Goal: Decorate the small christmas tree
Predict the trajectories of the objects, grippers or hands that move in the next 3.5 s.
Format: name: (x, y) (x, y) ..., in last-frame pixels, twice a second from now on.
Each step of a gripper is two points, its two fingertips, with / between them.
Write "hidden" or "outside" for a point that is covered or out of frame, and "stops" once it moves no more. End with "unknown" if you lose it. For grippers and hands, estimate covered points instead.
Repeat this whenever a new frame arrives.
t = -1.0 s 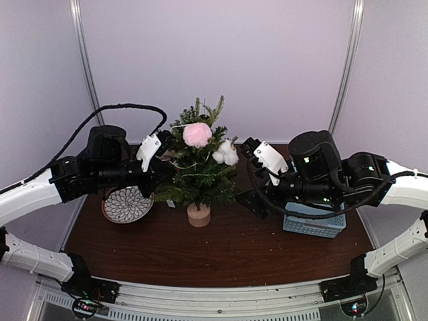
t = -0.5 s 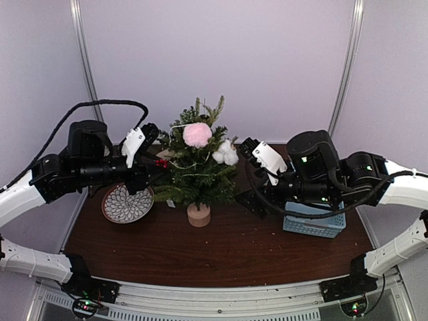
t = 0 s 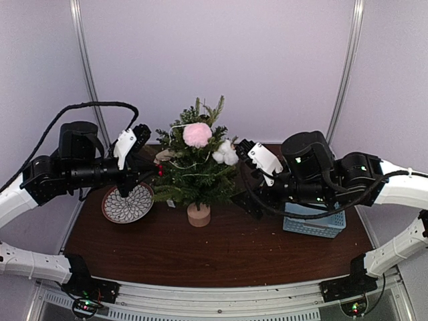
red berry sprig: (160, 170) (174, 169) (172, 172) (170, 176) stops
robot's left gripper: (157, 167)/(158, 169) (174, 172)/(175, 172) (166, 165)/(173, 176) (164, 173)/(168, 180) (152, 160)/(164, 183) (122, 132)/(144, 144) (99, 145)/(122, 142) (99, 191)/(122, 185)
robot's right gripper: (233, 199)/(253, 175) (233, 198)/(253, 174) (233, 197)/(253, 174) (233, 197)/(253, 174) (233, 197)/(254, 173) (251, 171)/(276, 153) (295, 140)/(320, 140) (300, 170)/(323, 172)

